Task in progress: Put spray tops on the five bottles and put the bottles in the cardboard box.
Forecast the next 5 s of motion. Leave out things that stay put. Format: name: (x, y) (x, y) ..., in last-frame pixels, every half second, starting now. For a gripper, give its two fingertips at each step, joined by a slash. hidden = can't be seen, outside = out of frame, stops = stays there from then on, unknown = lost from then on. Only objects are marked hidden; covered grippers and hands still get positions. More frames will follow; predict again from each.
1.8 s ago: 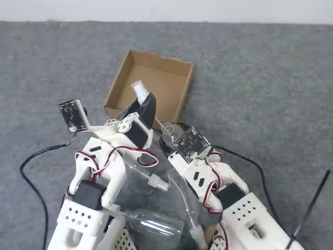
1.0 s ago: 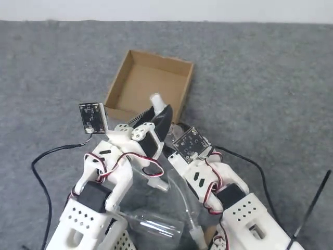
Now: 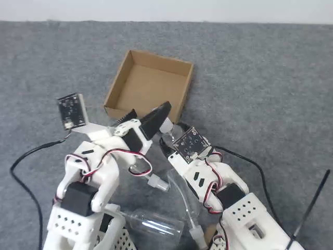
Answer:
white spray top: (164, 123) (164, 123) (163, 123) (160, 123) (169, 128) (177, 133) (179, 129) stops
clear plastic bottle: (177, 142) (177, 142) (177, 142) (174, 141) (179, 141) (183, 140) (186, 136) stops
left gripper: (134, 109)/(169, 102) (120, 103)/(151, 89) (113, 99)/(142, 83) (116, 101)/(146, 86) (129, 104)/(161, 95) (143, 107)/(176, 104) (124, 101)/(154, 93) (114, 98)/(143, 91) (106, 96)/(134, 90) (98, 94)/(125, 89) (101, 96)/(128, 92)
right gripper: (161, 137)/(176, 123) (161, 137)/(176, 123) (160, 136)/(175, 122) (155, 134)/(171, 120) (157, 135)/(173, 118) (159, 135)/(176, 117) (166, 127)/(182, 113) (167, 126)/(184, 113) stops

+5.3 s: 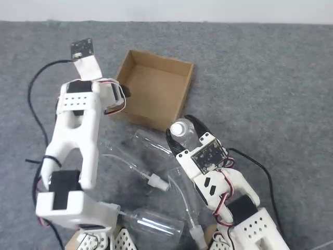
cardboard box: (150, 90) (150, 90) (150, 90) (151, 90) (155, 91) (162, 91) stops
left gripper: (103, 98)/(130, 94) (103, 98)/(130, 95) (106, 98)/(129, 94) (112, 99)/(124, 96) (117, 101)/(126, 100) (124, 106)/(135, 107) (122, 112)/(144, 117) (119, 110)/(143, 114) (116, 105)/(143, 105) (124, 106)/(150, 107) (134, 109)/(161, 112)
right gripper: (168, 128)/(185, 116) (168, 128)/(185, 116) (168, 128)/(185, 116) (168, 128)/(185, 116) (168, 128)/(185, 116) (168, 128)/(185, 116) (168, 128)/(185, 116) (168, 128)/(185, 116) (168, 129)/(185, 116) (166, 131)/(183, 119) (164, 134)/(180, 121)

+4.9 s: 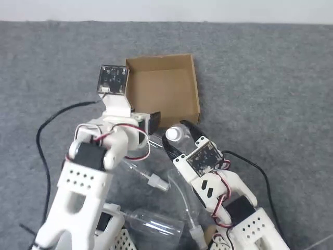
white spray top: (174, 134) (174, 134) (174, 134) (174, 135) (176, 134) (180, 127) (177, 112) (165, 94) (153, 80) (145, 72) (138, 64)
clear plastic bottle: (182, 140) (182, 140) (182, 140) (182, 141) (184, 140) (188, 134) (186, 120) (174, 104) (163, 92) (156, 85) (150, 80)
left gripper: (133, 109)/(160, 112) (138, 110)/(164, 115) (121, 108)/(148, 109) (92, 110)/(117, 105) (77, 114)/(101, 107) (72, 115)/(97, 107) stops
right gripper: (164, 134)/(180, 121) (164, 134)/(180, 121) (164, 134)/(180, 121) (164, 135)/(180, 122) (167, 134)/(183, 121) (169, 126)/(186, 113) (165, 113)/(184, 99) (155, 98)/(174, 85) (147, 88)/(164, 75) (141, 81)/(157, 68) (136, 76)/(151, 63)

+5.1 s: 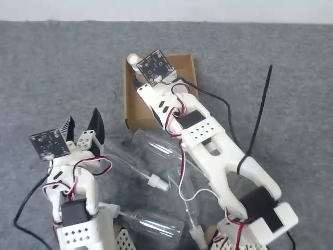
white spray top: (136, 63) (139, 64) (145, 64) (145, 66) (142, 61) (138, 54) (138, 54) (135, 50) (135, 48) (138, 47) (139, 47)
clear plastic bottle: (148, 79) (150, 79) (152, 79) (151, 80) (148, 76) (144, 68) (142, 69) (141, 67) (142, 67) stops
right gripper: (135, 75)/(150, 63) (136, 75)/(152, 63) (138, 76)/(154, 64) (137, 75)/(154, 65) (133, 68)/(149, 59) (128, 57)/(144, 49) (127, 59)/(144, 54) (125, 59)/(142, 52) (127, 61)/(146, 54) (129, 65)/(150, 58) (131, 74)/(153, 65)

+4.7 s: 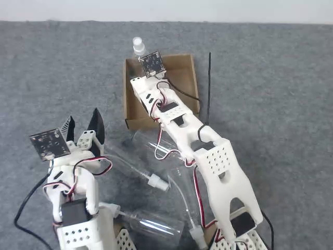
right gripper: (130, 67)/(151, 59) (132, 79)/(154, 69) (134, 87)/(156, 76) (136, 88)/(159, 77) (139, 89)/(162, 77) (143, 92)/(165, 80) (147, 92)/(170, 80) (148, 124)/(170, 108) (158, 162)/(175, 144) (165, 176)/(182, 159) (170, 184)/(187, 168)

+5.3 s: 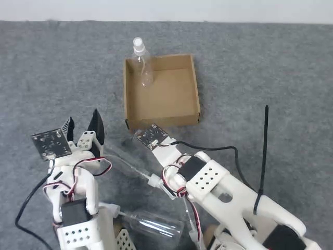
white spray top: hidden hidden hidden (222, 164) (232, 162) (243, 159) (243, 161) (243, 163) (241, 167) stops
clear plastic bottle: (185, 193) (191, 186) (196, 179) (209, 170) (225, 166) (240, 167) (238, 157) (233, 150) (224, 153) stops
white spray top: (194, 229) (198, 228) (202, 227) (203, 227) (208, 227) (211, 228) stops
right gripper: (174, 189)/(191, 174) (181, 180)/(199, 168) (187, 171)/(207, 162) (202, 161)/(224, 157) (222, 153)/(244, 155) (239, 156)/(260, 161) (235, 151)/(257, 154) (233, 148)/(255, 148) (238, 156)/(256, 146) (241, 163)/(255, 148) (240, 176)/(252, 160)

